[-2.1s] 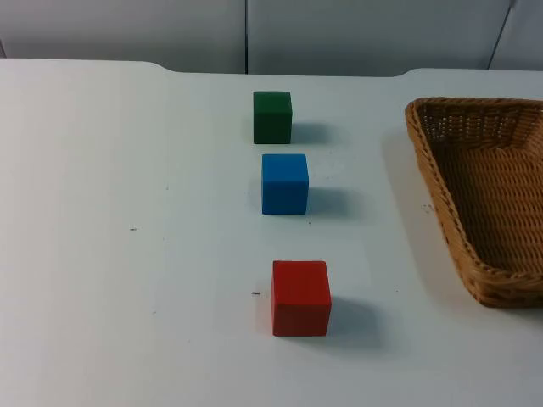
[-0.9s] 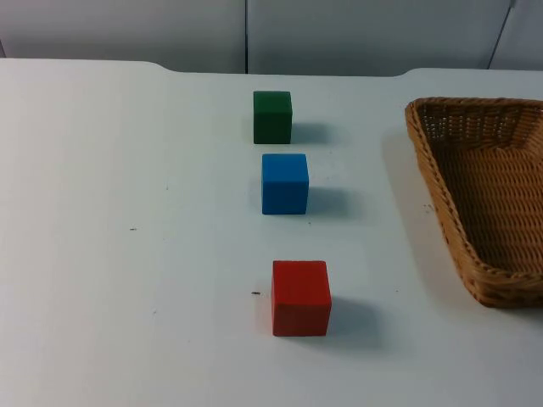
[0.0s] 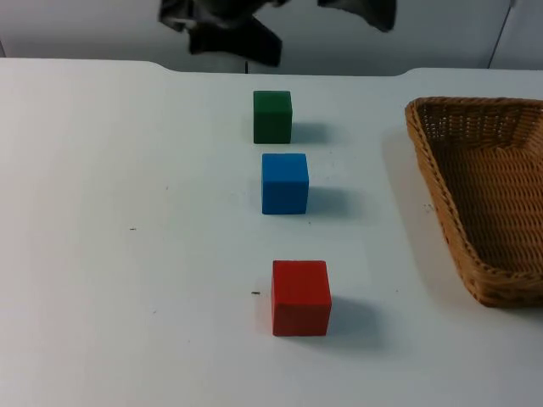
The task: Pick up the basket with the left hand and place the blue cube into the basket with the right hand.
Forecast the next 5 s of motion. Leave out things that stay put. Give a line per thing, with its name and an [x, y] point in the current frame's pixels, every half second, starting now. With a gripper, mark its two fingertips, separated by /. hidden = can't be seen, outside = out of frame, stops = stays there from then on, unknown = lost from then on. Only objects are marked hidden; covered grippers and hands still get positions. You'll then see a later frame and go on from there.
wicker basket: [528, 198] [528, 198] [528, 198] [528, 198] [528, 198] [527, 198] [528, 186] [512, 126] [386, 109] [195, 139] [107, 162]
robot's left gripper: [283, 52]/[371, 24] [379, 134]/[464, 108] [378, 199]/[458, 182] [394, 220]/[476, 205] [414, 237]/[495, 221] [425, 252]/[475, 243] [457, 238]/[467, 235] [466, 154]/[477, 150] [259, 135]/[269, 131] [84, 166]/[94, 162] outside

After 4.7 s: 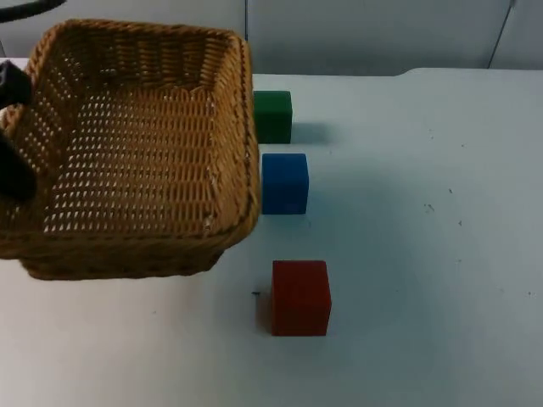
wicker basket: [119, 151] [99, 169] [78, 187] [60, 196] [48, 192] [50, 192] [50, 191] [50, 190] [51, 189] stops
blue cube: [285, 184] [285, 184] [285, 184] [285, 184] [285, 184] [285, 184] [285, 184] [285, 183] [286, 179] [286, 53] hidden
robot's left gripper: [20, 192]/[31, 187] outside outside outside outside outside outside outside stops
robot's right gripper: outside outside outside outside [293, 34]/[368, 26] [248, 122]/[319, 121] [247, 164]/[312, 169] [258, 176]/[298, 180] [259, 175]/[299, 178] [270, 43]/[315, 45] outside

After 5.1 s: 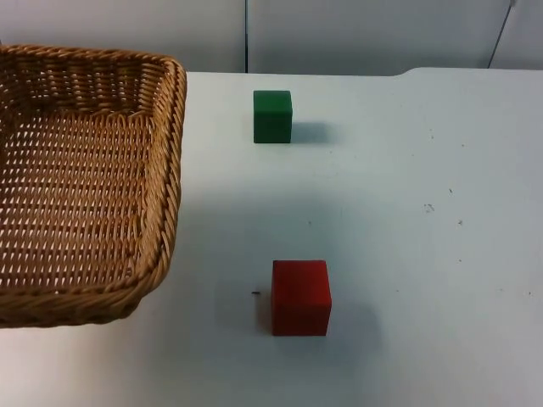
wicker basket: [50, 185] [50, 184] [49, 182] [49, 181] [48, 179] [46, 176] [57, 178] [76, 187] [88, 197] [91, 199] [93, 199]
blue cube: hidden hidden hidden [71, 141] [69, 141] [67, 141] [76, 145] [93, 157] [105, 170] [109, 172] [111, 174]
robot's left gripper: outside outside outside outside outside outside outside outside outside stops
robot's right gripper: outside [18, 35]/[82, 23] [22, 108]/[80, 93] [33, 153]/[86, 135] [21, 139]/[96, 114] outside outside outside outside outside outside

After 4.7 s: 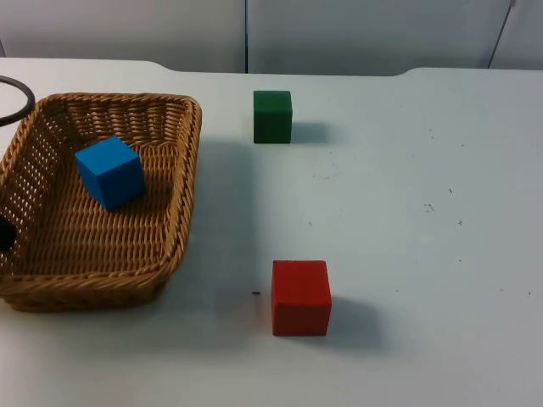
robot's left gripper: outside/[1, 244] outside/[7, 242] outside/[22, 207] outside outside outside outside outside outside outside outside
robot's right gripper: outside outside outside outside outside outside [371, 90]/[430, 36] outside outside outside outside

